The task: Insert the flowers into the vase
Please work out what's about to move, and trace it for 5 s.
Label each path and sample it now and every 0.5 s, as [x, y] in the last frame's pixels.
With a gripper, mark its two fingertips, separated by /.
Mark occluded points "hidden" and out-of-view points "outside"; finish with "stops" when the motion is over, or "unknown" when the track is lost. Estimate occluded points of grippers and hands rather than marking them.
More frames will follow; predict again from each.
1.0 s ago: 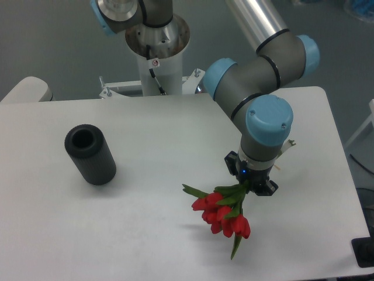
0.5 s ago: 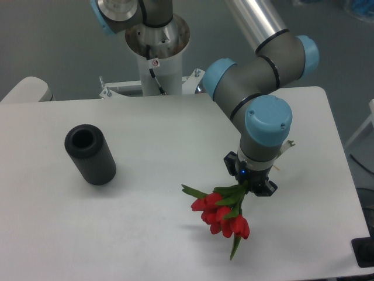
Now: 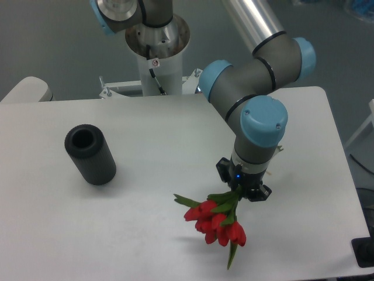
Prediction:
red tulip bouquet: [221, 215] [191, 232] [151, 227] [108, 204] [76, 164] [52, 111] [41, 85] [37, 87] [34, 96] [39, 109] [54, 123]
gripper: [238, 193]/[238, 193] [208, 219]/[208, 219] [172, 226]/[172, 226] [136, 215]/[136, 215] [91, 173]/[91, 173] [67, 134]/[67, 134] [51, 106]/[51, 106] [46, 105]/[46, 105] [42, 115]/[42, 115] [51, 127]/[51, 126] [70, 151]/[62, 131]

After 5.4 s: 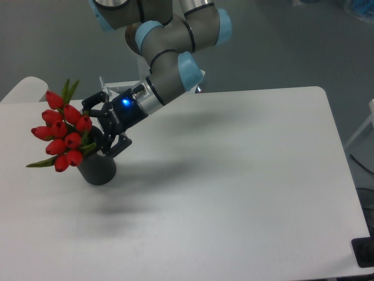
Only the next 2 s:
gripper: [87, 156]/[73, 126] [103, 156]/[86, 126] [137, 158]/[115, 130] [202, 167]/[174, 144] [264, 178]/[234, 161]

